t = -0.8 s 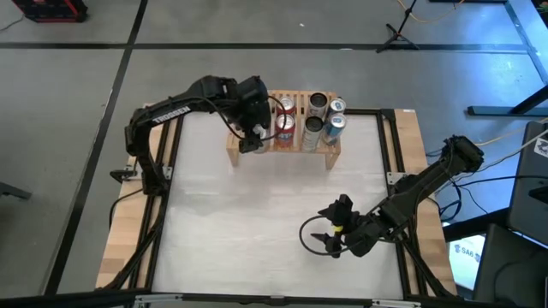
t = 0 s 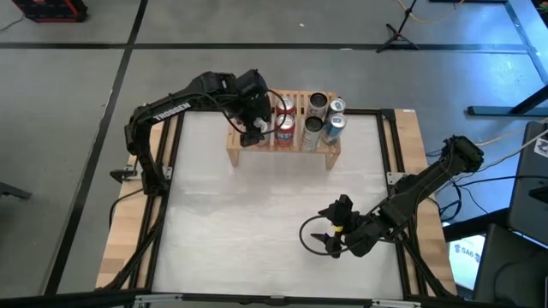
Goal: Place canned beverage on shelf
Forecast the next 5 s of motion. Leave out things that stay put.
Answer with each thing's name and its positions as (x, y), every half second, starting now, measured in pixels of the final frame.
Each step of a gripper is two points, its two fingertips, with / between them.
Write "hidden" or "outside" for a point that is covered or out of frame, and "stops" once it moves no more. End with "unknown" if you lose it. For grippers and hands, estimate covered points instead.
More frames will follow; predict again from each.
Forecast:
robot's left gripper: (262, 121)/(263, 136) (262, 120)/(263, 137) (260, 115)/(262, 133) (259, 94)/(264, 115) (234, 114)/(237, 136) (220, 150)/(217, 172) (223, 161)/(219, 183) (235, 178)/(228, 198) (231, 181)/(224, 201) (225, 182)/(217, 201) (223, 173)/(218, 192)
robot's right gripper: (311, 234)/(319, 214) (311, 234)/(319, 214) (311, 234)/(319, 214) (310, 234)/(318, 214) (307, 230)/(313, 211) (317, 196)/(317, 194) (338, 190)/(338, 190) (352, 190)/(352, 190) (353, 185)/(352, 185) (350, 195)/(350, 195) (351, 203)/(351, 203)

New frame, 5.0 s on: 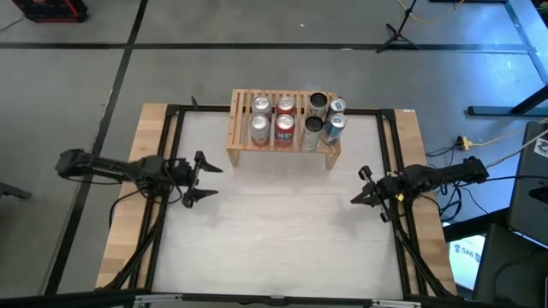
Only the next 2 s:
robot's right gripper: (351, 203)/(351, 203) (350, 202)/(350, 202) (346, 192)/(346, 191) stops

